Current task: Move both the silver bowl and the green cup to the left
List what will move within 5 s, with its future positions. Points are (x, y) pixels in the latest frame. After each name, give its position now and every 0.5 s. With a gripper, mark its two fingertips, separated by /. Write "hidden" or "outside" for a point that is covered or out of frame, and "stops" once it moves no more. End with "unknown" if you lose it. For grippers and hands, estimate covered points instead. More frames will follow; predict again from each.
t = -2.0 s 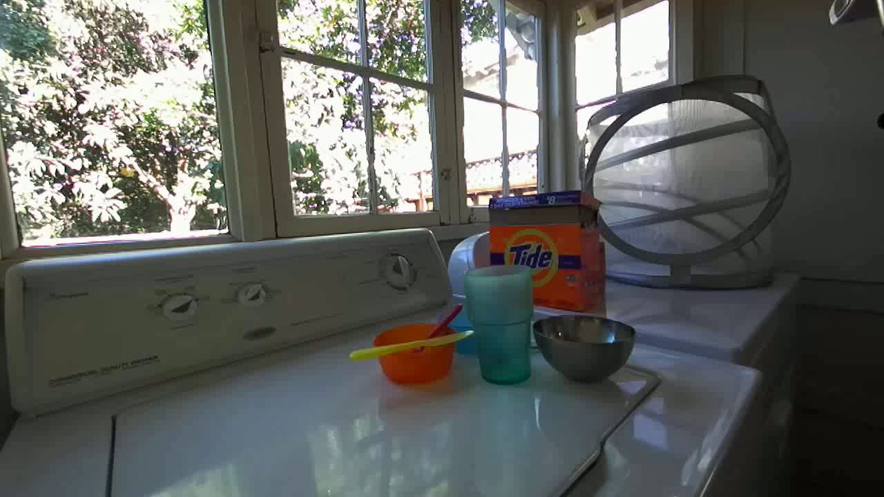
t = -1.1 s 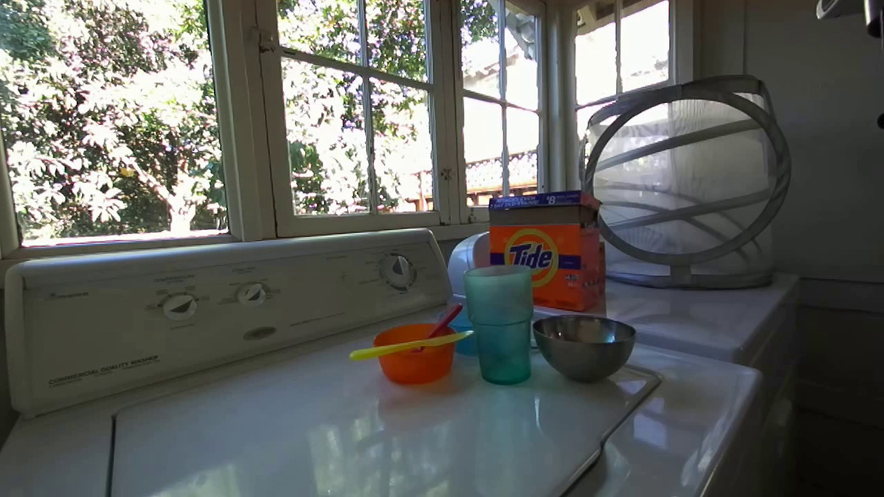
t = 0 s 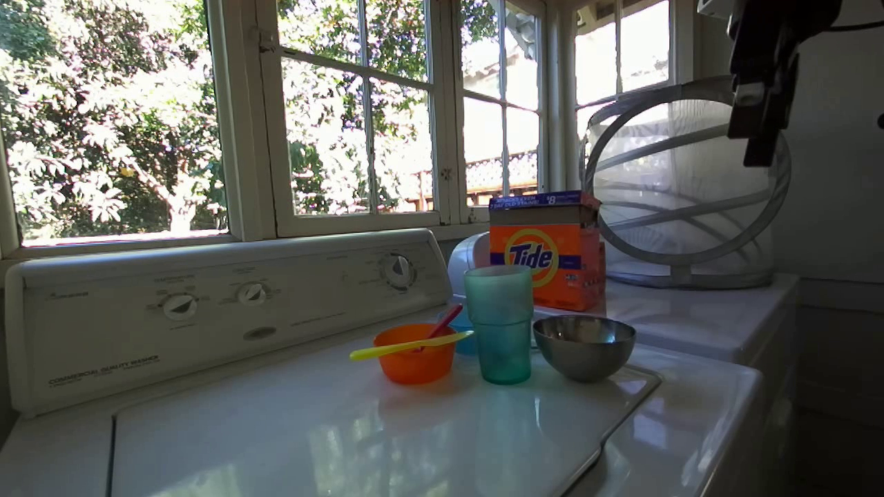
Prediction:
silver bowl: (584, 348) (584, 348) (584, 348) (584, 348) (584, 348) (584, 348) (584, 348) (586, 349) (591, 345) (598, 336) (622, 313)
gripper: (756, 169)/(743, 144) (682, 193)/(672, 172) (627, 252)/(608, 242) (620, 290)/(597, 284) (633, 318)/(610, 314) (630, 331)/(611, 327) (624, 330)/(612, 328) (620, 332)/(609, 330) (615, 332)/(614, 332) (623, 322)/(622, 322) (641, 291)/(640, 292)

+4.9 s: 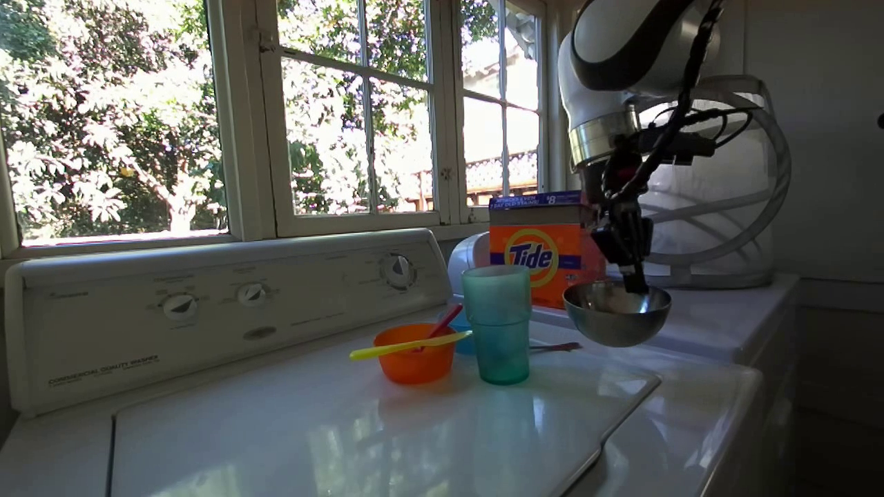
silver bowl: (617, 312) (648, 320) (659, 310) (663, 286) (628, 275) (499, 251) (421, 234) (381, 237) (327, 312) (284, 373) (259, 407)
gripper: (637, 293)/(636, 293) (658, 293)/(658, 294) (655, 282)/(654, 283) (650, 248)/(650, 248) (632, 245)/(632, 246) (515, 220)/(514, 220) (443, 202)/(441, 202) (427, 205)/(425, 205) (376, 278)/(374, 278) (358, 344)/(355, 344) (339, 366)/(337, 367)

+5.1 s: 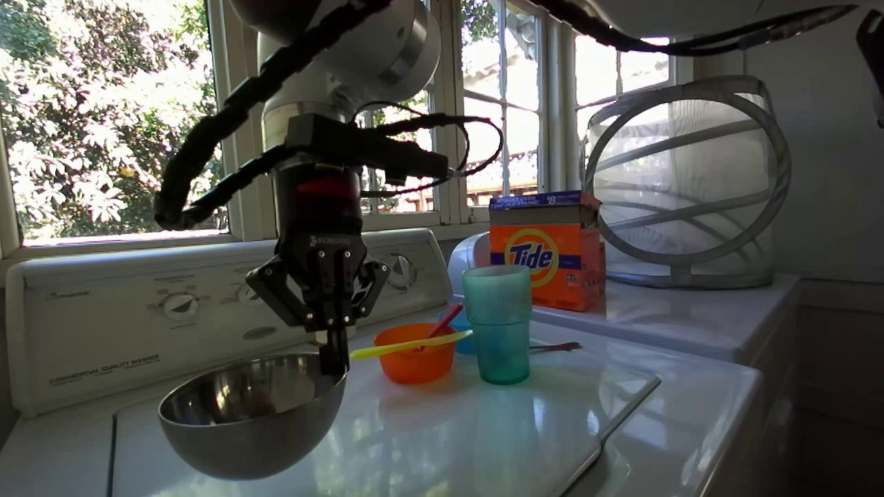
silver bowl: (253, 416) (249, 443) (257, 447) stops
gripper: (338, 372)/(335, 373) (334, 400)/(331, 401) (346, 400)/(321, 409) (365, 366)/(290, 386) (404, 285)/(326, 295) (452, 236)/(382, 251) (480, 190)/(408, 209) (501, 203)/(435, 225) (525, 228)/(468, 247) (517, 235)/(462, 252) (519, 235)/(465, 252)

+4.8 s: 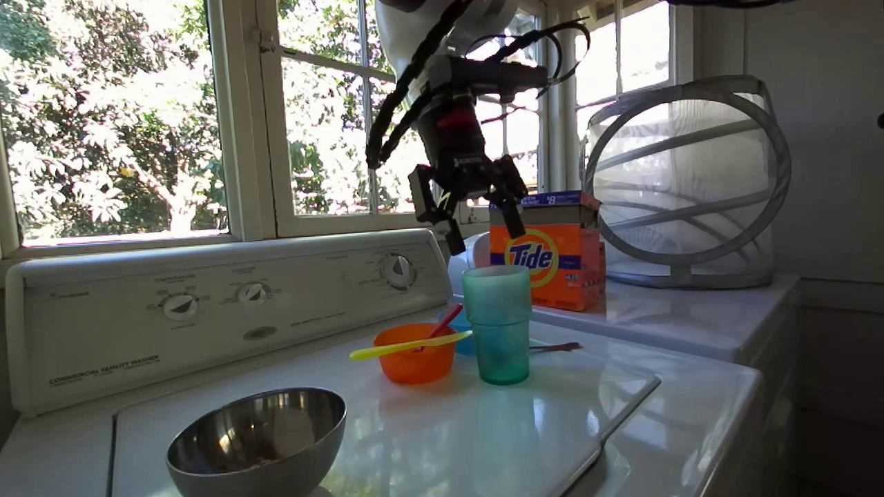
green cup: (499, 324) (499, 324) (499, 324) (499, 324) (498, 320) (497, 315) (502, 292) (462, 240) (376, 193) (357, 183) (315, 179)
gripper: (517, 238)/(462, 254) (523, 236)/(472, 253) (488, 268)/(441, 285) (477, 284)/(433, 300) (469, 296)/(451, 304) (476, 294)/(473, 295) (483, 274)/(481, 275) (447, 212)/(445, 212) (362, 156)/(360, 156) (350, 153)/(348, 153) (314, 144)/(311, 144)

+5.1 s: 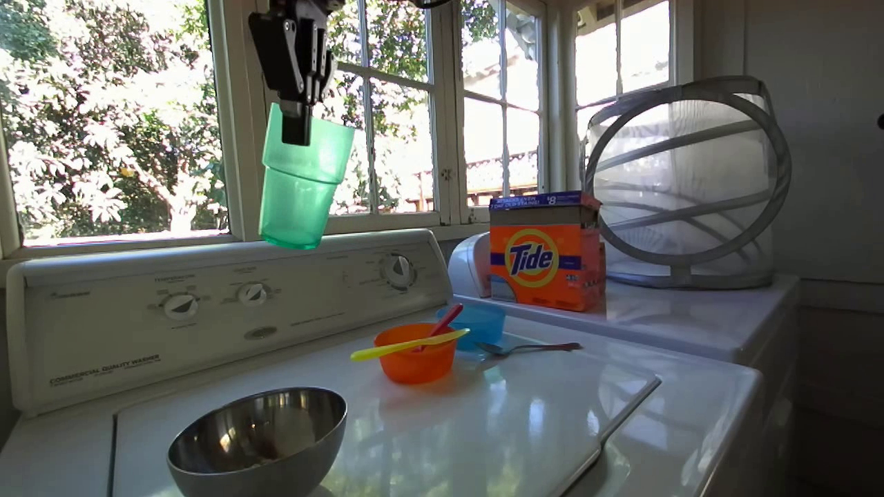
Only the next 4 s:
green cup: (301, 178) (317, 210) (315, 246) (308, 284) (301, 321) (304, 344) (304, 354) stops
gripper: (299, 144)/(297, 144) (321, 180)/(320, 180) (318, 184)/(317, 185) (283, 265)/(282, 266) (302, 293)/(301, 294) (308, 318)/(308, 320) (310, 326)/(311, 333) (313, 303)/(319, 324) (317, 229)/(324, 242)

